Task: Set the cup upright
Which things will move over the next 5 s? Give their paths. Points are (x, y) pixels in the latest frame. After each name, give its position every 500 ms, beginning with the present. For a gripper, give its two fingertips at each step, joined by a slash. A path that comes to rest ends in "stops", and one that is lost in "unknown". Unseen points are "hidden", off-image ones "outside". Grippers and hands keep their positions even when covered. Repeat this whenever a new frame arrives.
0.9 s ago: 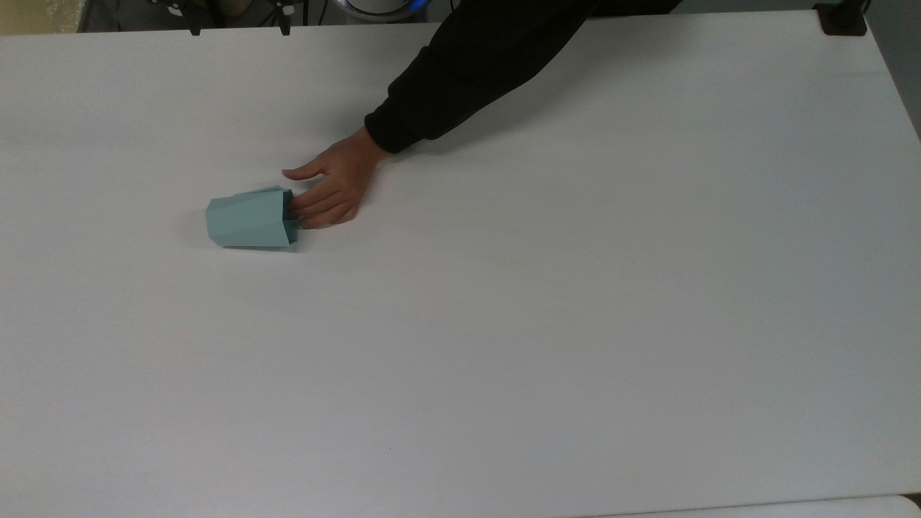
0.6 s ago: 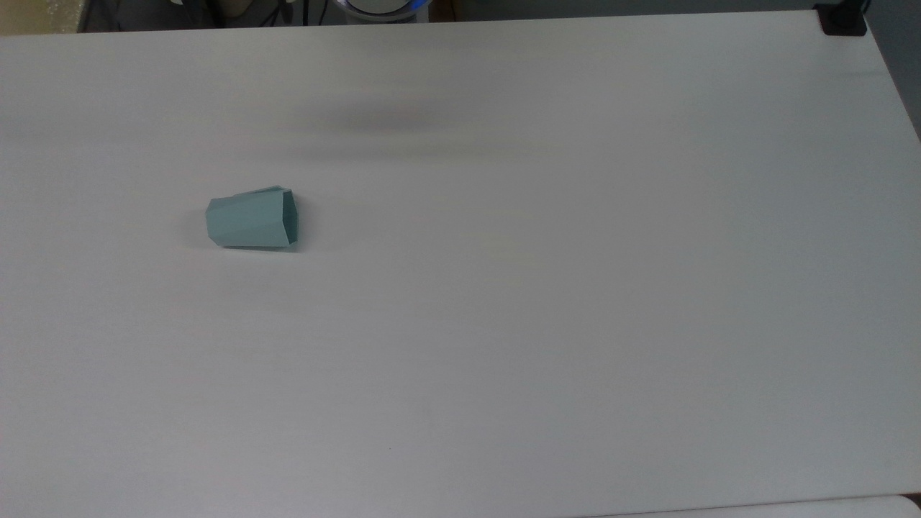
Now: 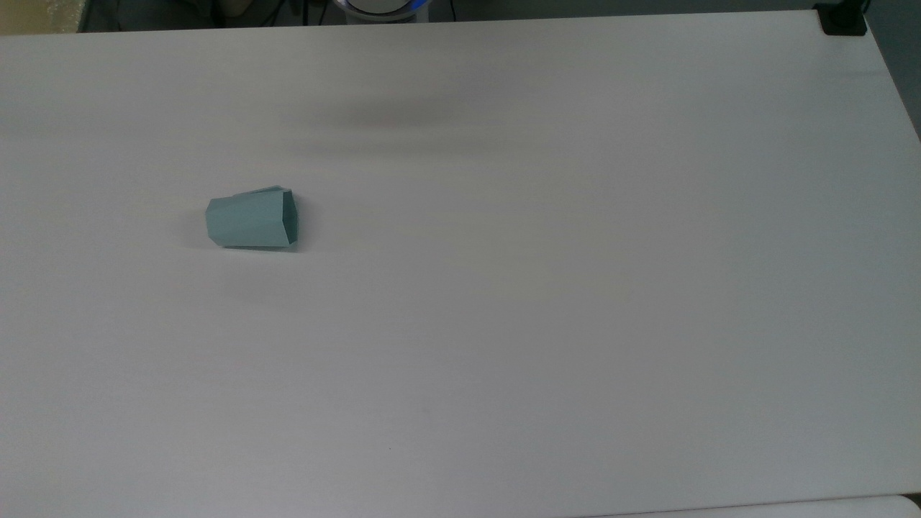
black robot gripper: outside (237, 65)/(326, 87) (247, 117)/(320, 148) (259, 136)/(324, 166) (266, 158)/(324, 185) (258, 179)/(313, 205) (234, 189)/(290, 214) (230, 198)/(283, 220) (233, 210)/(257, 220) (236, 214)/(246, 219) (234, 216)/(244, 221)

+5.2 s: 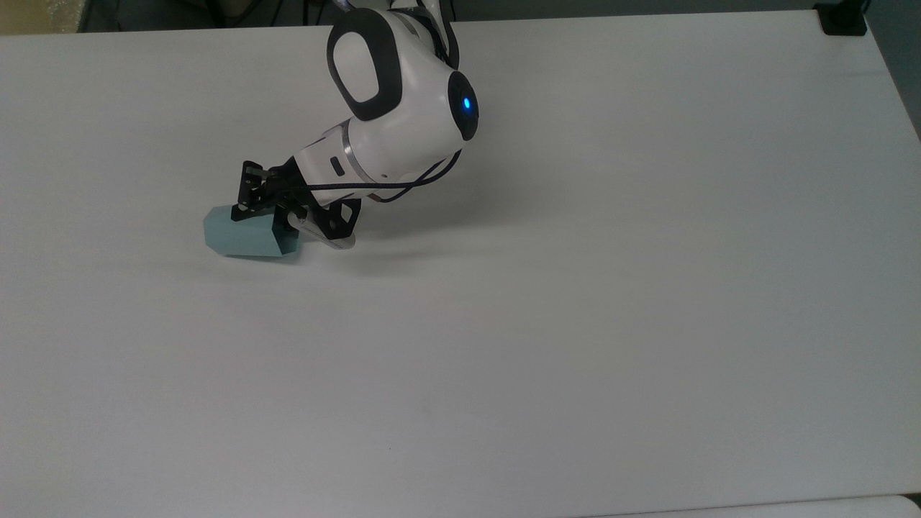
teal faceted cup: (252, 229) (256, 225) (268, 190) (316, 156) (381, 172) (400, 210) stops
black robot gripper: (233, 217)/(243, 222) (232, 206)/(241, 211) (237, 174)/(245, 178) (275, 145)/(284, 148) (343, 163)/(350, 166) (366, 204)/(374, 207) (372, 210)/(380, 213) (374, 213)/(383, 216) (351, 203)/(394, 214) (309, 149)/(385, 169) (222, 58)/(308, 66)

